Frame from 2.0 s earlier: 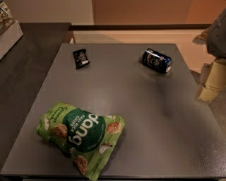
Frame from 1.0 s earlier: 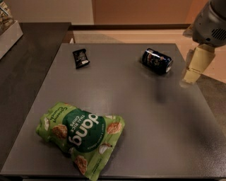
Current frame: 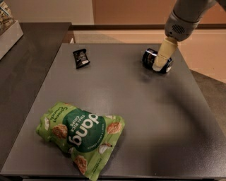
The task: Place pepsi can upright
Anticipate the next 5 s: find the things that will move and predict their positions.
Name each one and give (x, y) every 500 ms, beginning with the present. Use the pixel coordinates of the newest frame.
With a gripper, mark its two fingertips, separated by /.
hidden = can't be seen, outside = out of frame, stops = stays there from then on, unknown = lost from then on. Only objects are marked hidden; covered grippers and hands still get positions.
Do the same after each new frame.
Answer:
blue Pepsi can: (157, 61) (157, 61) (157, 61) (157, 61) (157, 61) (157, 59) (156, 55) (158, 51) (161, 50) (155, 51) (149, 52)
robot gripper: (156, 69)/(171, 35) (149, 66)/(169, 38) (148, 67)/(171, 43) (149, 69)/(172, 49) (151, 70)/(171, 54) (154, 67)/(164, 53) (155, 63)/(161, 50) (158, 60)/(162, 45) (165, 59)/(164, 43) (161, 59)/(156, 43) (158, 58)/(149, 42)

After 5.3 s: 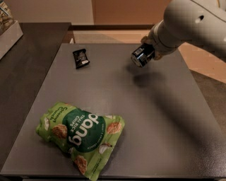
blue Pepsi can: (145, 53) (141, 52) (137, 52) (136, 51) (136, 50) (135, 49) (135, 49) (132, 50) (130, 53) (132, 53) (132, 52)
robot gripper: (155, 58)/(143, 42) (144, 49)/(145, 49) (133, 40)/(147, 55) (131, 41)/(145, 53) (130, 41)/(143, 50) (129, 42)/(142, 47) (127, 44)/(141, 45) (124, 47)/(139, 45) (121, 50)/(137, 46) (123, 50)/(140, 45) (123, 49)/(141, 44)

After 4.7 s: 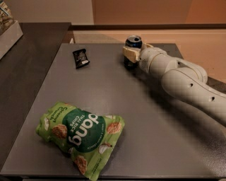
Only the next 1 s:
robot gripper: (124, 50)/(141, 45) (121, 50)/(144, 44) (113, 53)/(154, 42)

